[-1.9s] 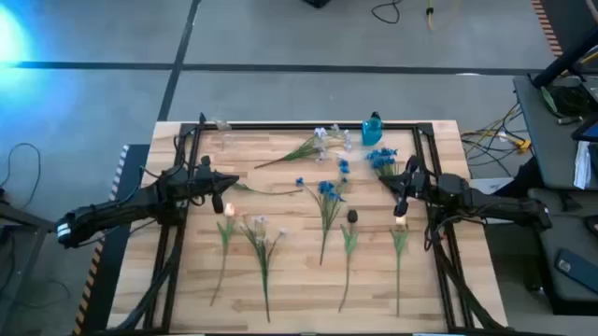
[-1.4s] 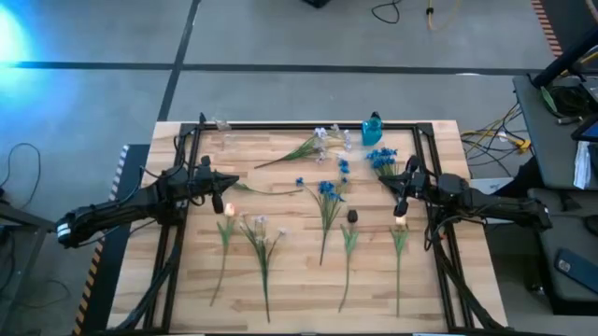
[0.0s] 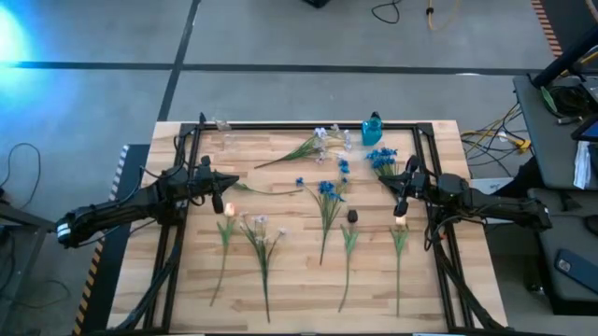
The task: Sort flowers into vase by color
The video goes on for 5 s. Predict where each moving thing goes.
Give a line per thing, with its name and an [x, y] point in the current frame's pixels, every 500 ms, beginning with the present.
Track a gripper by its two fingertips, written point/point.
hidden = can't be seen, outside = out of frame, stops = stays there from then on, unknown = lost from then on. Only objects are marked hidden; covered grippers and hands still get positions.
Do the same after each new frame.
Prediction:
dense blue flower bunch: [385, 171] [385, 171] [385, 171] [385, 171] [385, 171] [385, 171] [385, 171] [382, 169] [371, 161] [355, 151] [347, 122]
robot's right gripper: [377, 180]/[377, 180] [378, 178]/[378, 178] [379, 175]/[379, 175] [382, 172]/[382, 172] [388, 182]/[388, 182] [392, 185]/[396, 182] [383, 189]/[392, 185] [385, 186]/[389, 184] [377, 171]/[377, 171] [358, 162]/[358, 162] [339, 136]/[339, 136]

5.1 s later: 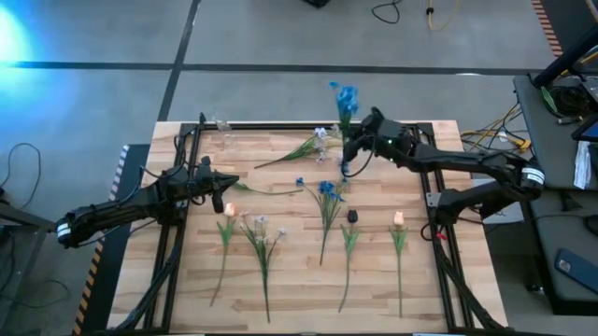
dense blue flower bunch: [346, 116] [381, 91] [384, 93] [385, 95] [378, 96] [377, 99] [379, 99] [375, 96] [369, 96] stops
robot's right gripper: [342, 126]/[343, 126] [374, 95]/[375, 95] [377, 90]/[378, 89] [377, 100]/[377, 100] [372, 102]/[373, 102] [372, 106]/[378, 104] [373, 109]/[385, 106] [377, 114]/[390, 110] [360, 137]/[366, 133] [340, 179]/[342, 178] [326, 211]/[335, 208]

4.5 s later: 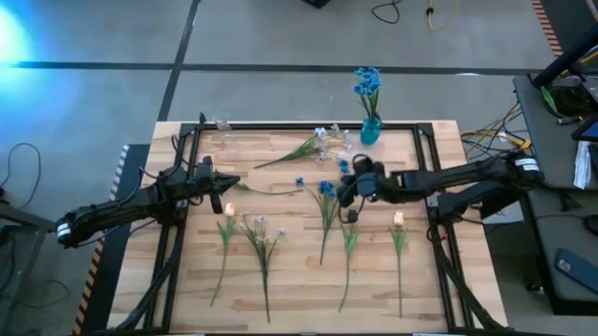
loose blue flower bunch: [327, 202] [327, 202] [327, 202] [323, 201] [316, 183] [317, 141] [363, 110] [390, 93] [389, 86] [381, 89] [379, 91]
robot's right gripper: [340, 179]/[342, 178] [326, 211]/[335, 208] [318, 227]/[330, 225] [322, 228]/[331, 226] [320, 214]/[321, 214] [329, 166]/[329, 166] [360, 128]/[360, 128] [383, 106]/[383, 106] [380, 98]/[380, 98] [377, 102]/[377, 102] [374, 105]/[381, 103]

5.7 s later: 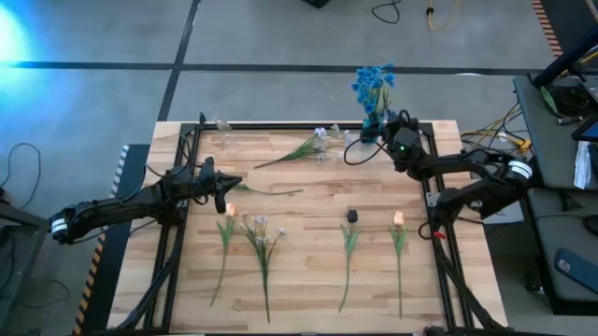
black tulip: [349, 250] [349, 250] [349, 250] [349, 250] [349, 250] [349, 250] [349, 250] [349, 250] [349, 250] [349, 250] [354, 206]
robot's right gripper: [372, 112]/[385, 109] [378, 112]/[393, 108] [385, 121]/[398, 116] [372, 134]/[372, 134] [371, 113]/[372, 113] [378, 101]/[378, 101] [368, 140]/[368, 139] [352, 199]/[352, 199] [348, 234]/[354, 232] [348, 234]/[353, 232] [347, 189]/[347, 189]

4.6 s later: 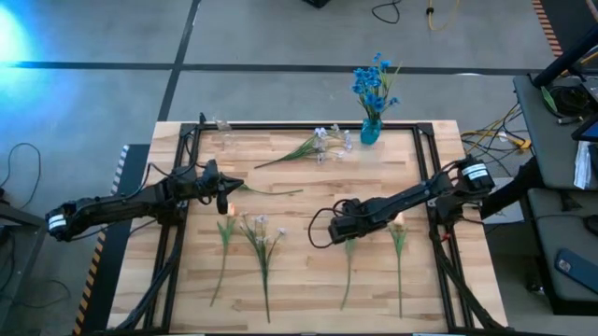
black tulip: [349, 250] [355, 195] [361, 139] [364, 109] [366, 101] [369, 101] [372, 106] [375, 112] stops
robot's right gripper: [349, 231]/[352, 231] [353, 171]/[353, 171] [373, 119]/[373, 119] [358, 100]/[358, 100] [362, 92]/[362, 92] [364, 94]/[364, 94] [370, 98]/[374, 94] [372, 104]/[380, 99] [368, 109]/[382, 101] [370, 109]/[384, 99] [373, 102]/[385, 91]

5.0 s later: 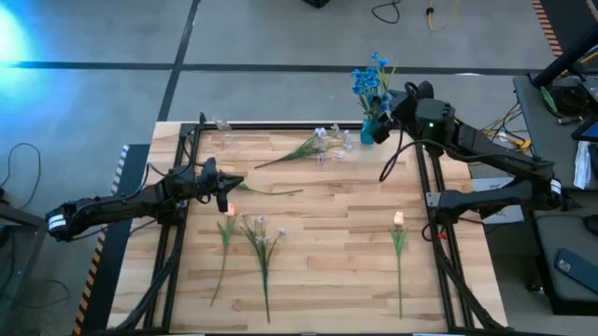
black tulip: [250, 189] [250, 189] [250, 189] [250, 189] [250, 189] [250, 189] [250, 189] [250, 188] [250, 182] [258, 175] [292, 166]
robot's right gripper: [373, 102]/[385, 91] [370, 101]/[370, 101] [365, 103]/[365, 102] [337, 138]/[338, 135] [292, 186]/[294, 178] [261, 194]/[263, 186] [253, 199]/[255, 191] [256, 194]/[258, 189] [258, 185]/[258, 185] [267, 179]/[267, 179] [299, 173]/[299, 173]

